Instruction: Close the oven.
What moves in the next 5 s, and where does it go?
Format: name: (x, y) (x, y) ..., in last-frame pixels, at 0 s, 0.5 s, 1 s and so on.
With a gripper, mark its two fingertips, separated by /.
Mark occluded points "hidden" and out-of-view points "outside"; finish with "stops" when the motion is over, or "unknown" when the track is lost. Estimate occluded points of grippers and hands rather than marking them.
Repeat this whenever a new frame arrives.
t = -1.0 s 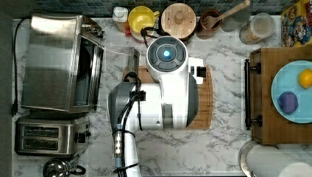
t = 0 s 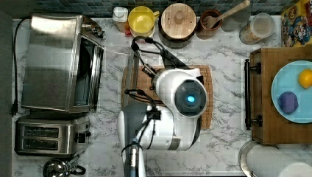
glass oven door with metal handle: (117, 80) (117, 80) (117, 80) (117, 80) (117, 80) (117, 80) (117, 80) (116, 80) (115, 79) (112, 78) (106, 77)
robot gripper: (163, 83)/(156, 96) (160, 81)/(154, 96) (148, 82)/(143, 94) (141, 86)/(137, 97) (137, 89)/(133, 100) (134, 88)/(131, 99) (131, 88)/(128, 98) (127, 87)/(124, 98) (123, 85)/(120, 96) (117, 83)/(114, 95) (112, 80)/(109, 93)

